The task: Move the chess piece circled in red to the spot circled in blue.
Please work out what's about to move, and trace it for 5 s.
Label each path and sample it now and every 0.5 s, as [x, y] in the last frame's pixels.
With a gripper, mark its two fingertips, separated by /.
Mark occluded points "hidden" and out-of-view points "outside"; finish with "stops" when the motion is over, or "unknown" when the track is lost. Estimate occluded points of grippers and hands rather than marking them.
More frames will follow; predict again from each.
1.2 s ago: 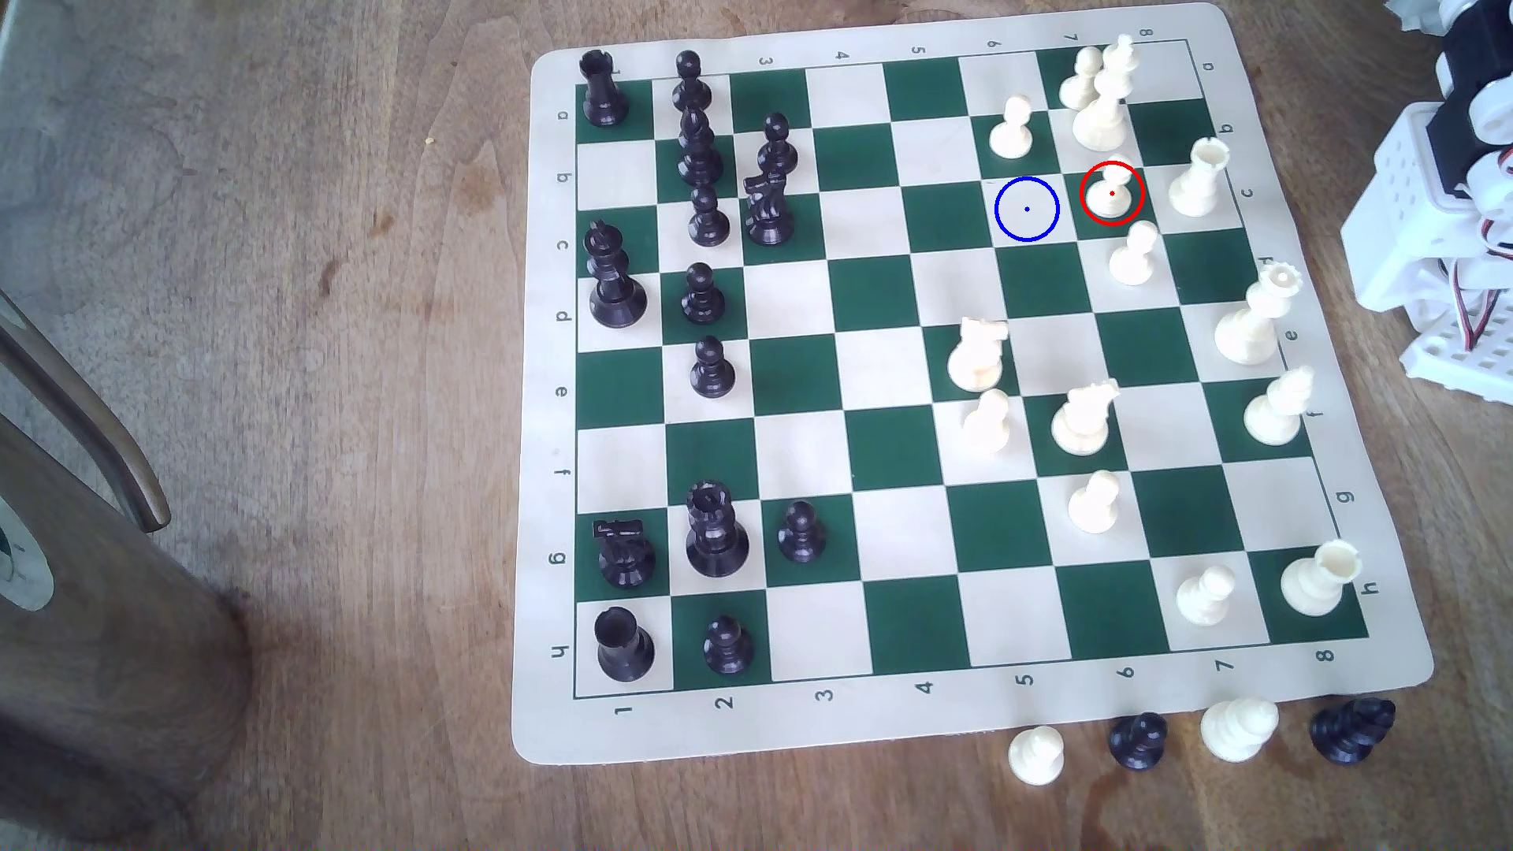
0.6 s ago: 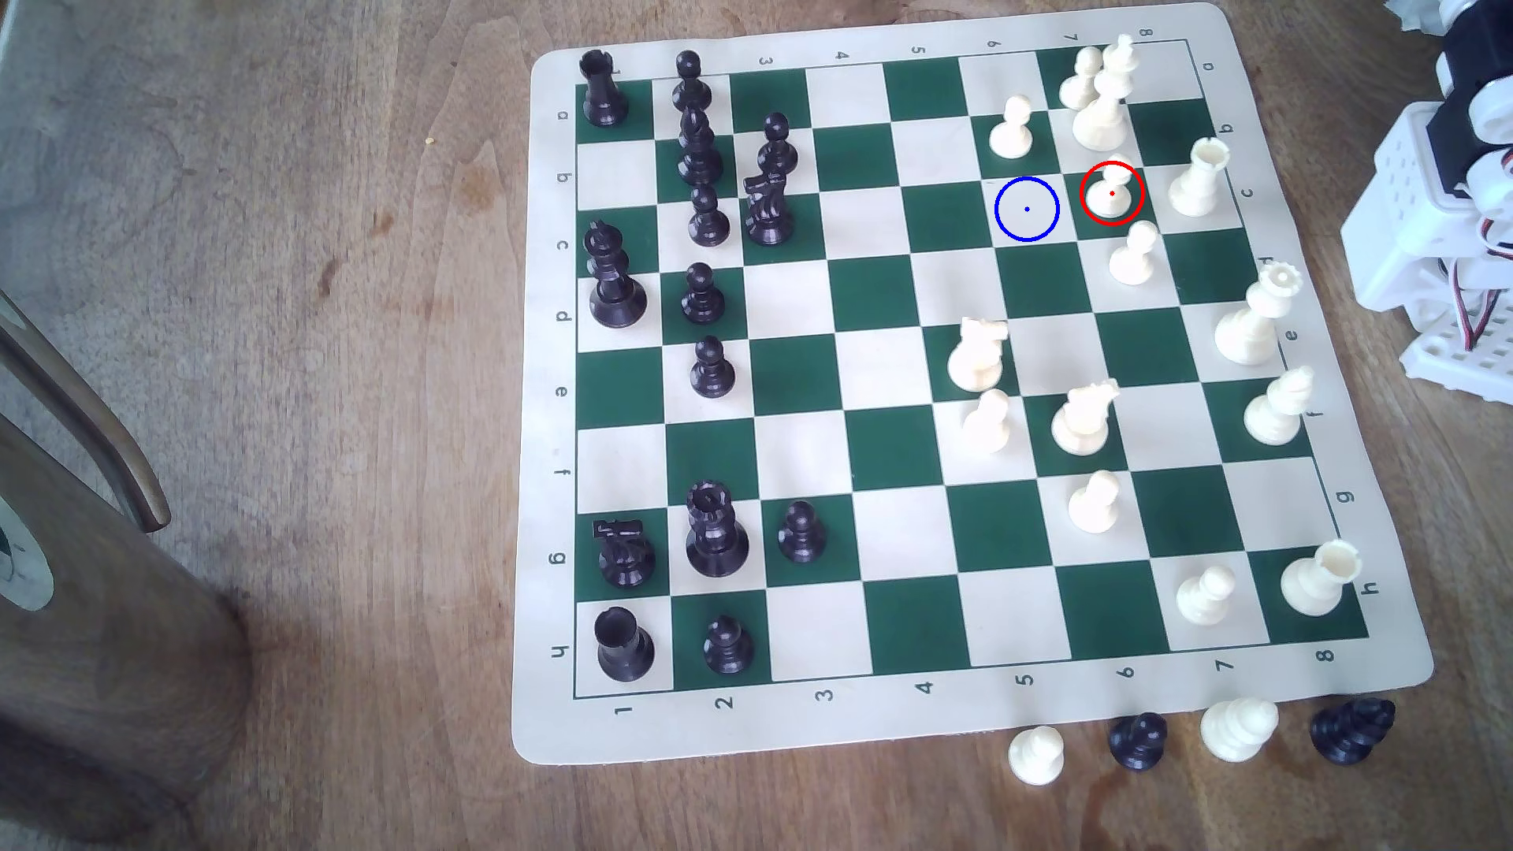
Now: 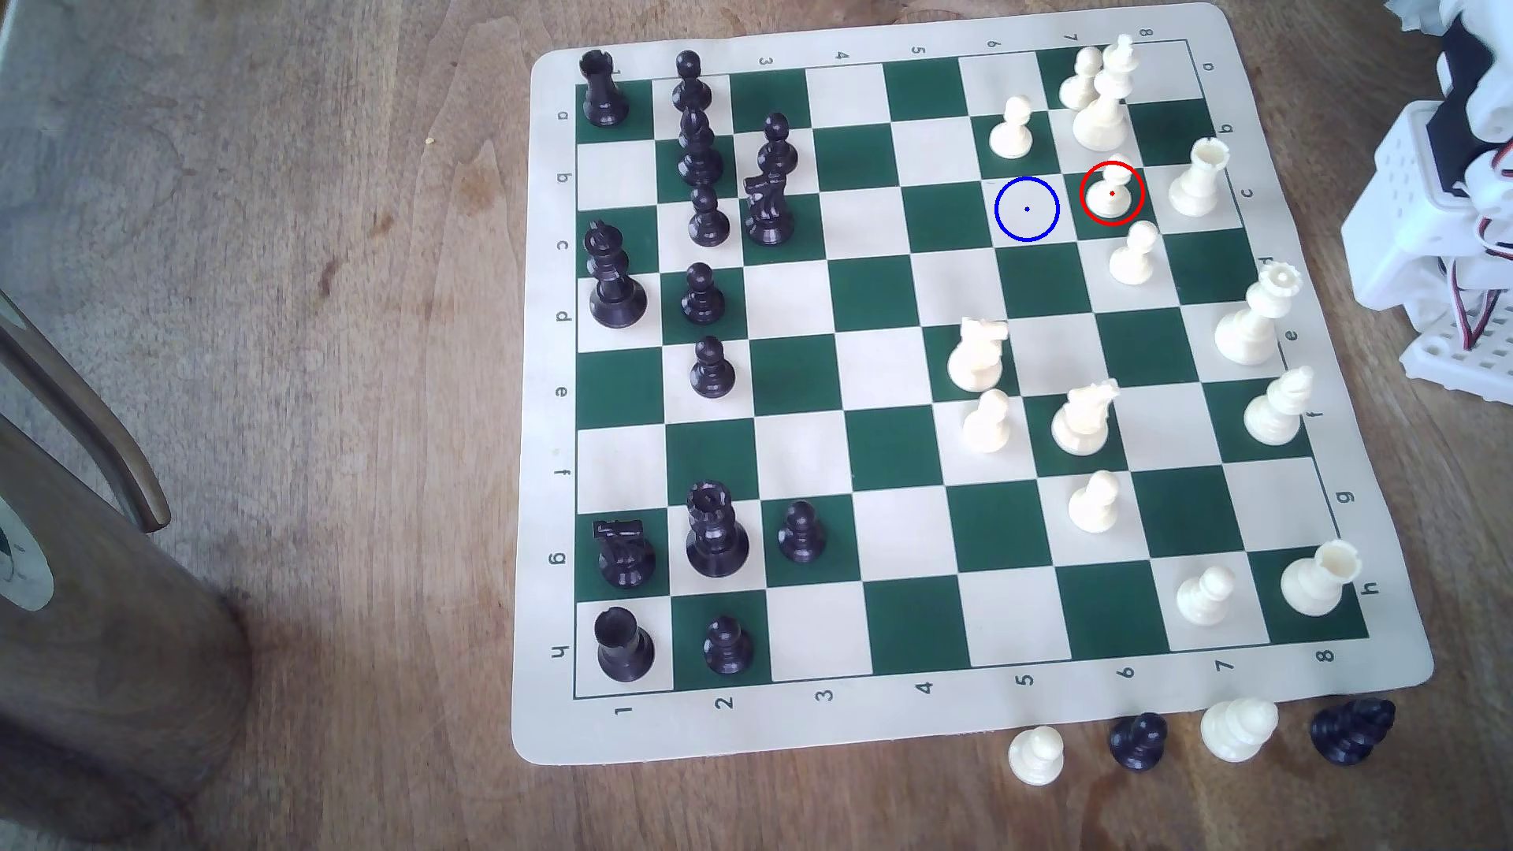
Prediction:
white pawn: [1109, 194] [1109, 194] [1109, 194] [1109, 194] [1109, 194] [1109, 194] [1110, 192] [1117, 186] [1093, 153] [1044, 127] [1042, 157]
gripper: outside outside [1018, 74]/[1025, 44] [1112, 139]/[1118, 116] [1115, 166]/[1128, 133] [1095, 176]/[1108, 143] [1093, 183]/[1103, 158] [1096, 189]/[1100, 180] [1089, 128]/[1093, 118] [1031, 170]/[1033, 160] [1022, 203]/[1024, 193]

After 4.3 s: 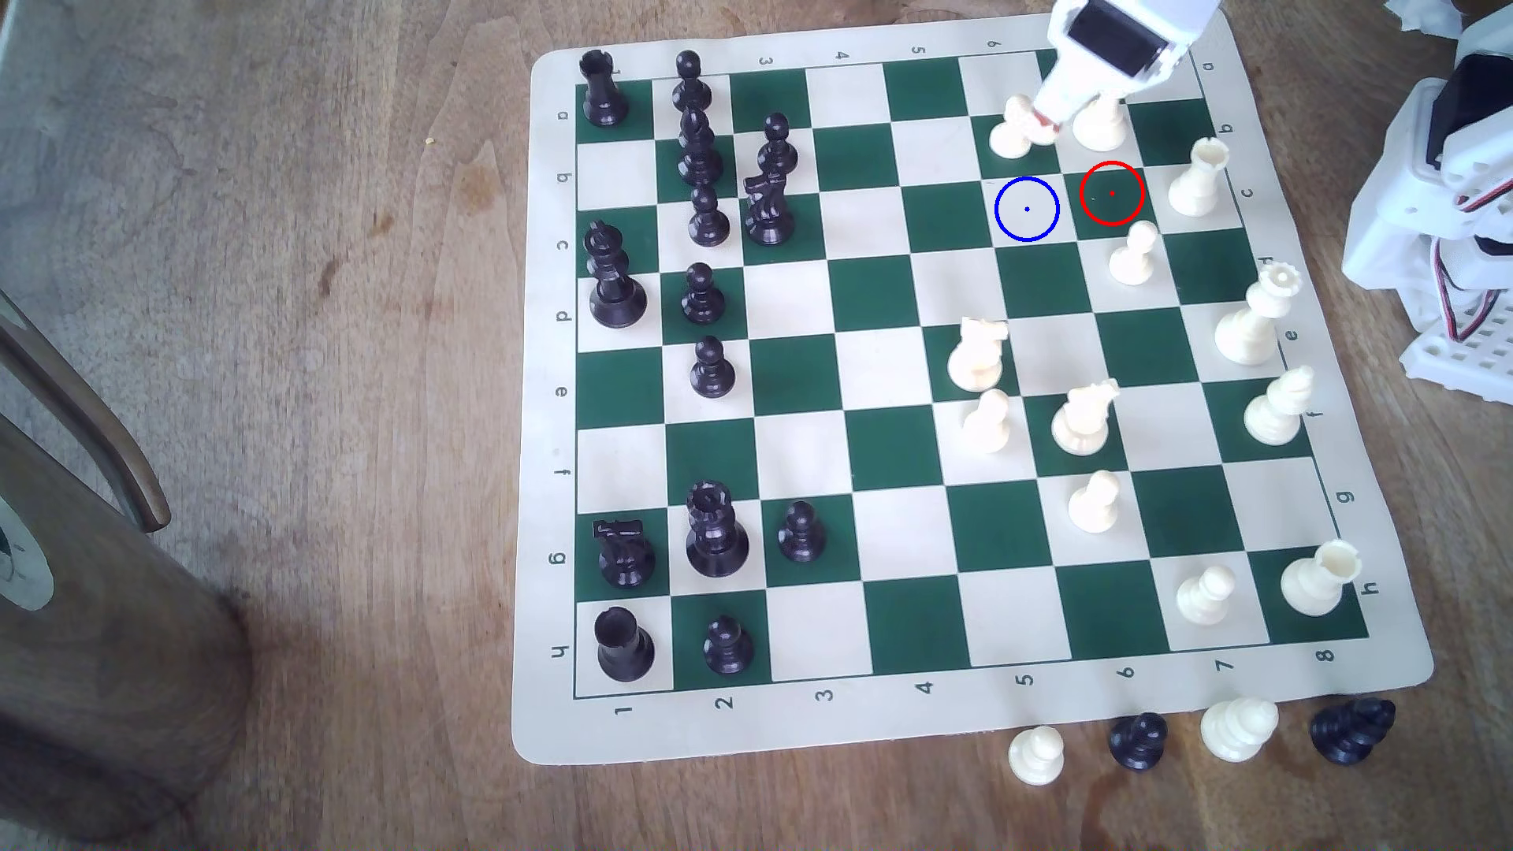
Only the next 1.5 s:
white pawn: [1045, 116] [1043, 145] [1040, 174] [1038, 203]
gripper: [1032, 120]/[1036, 110] [1025, 197]/[1028, 187] [1019, 204]/[1022, 194] [1026, 212]/[1029, 200]

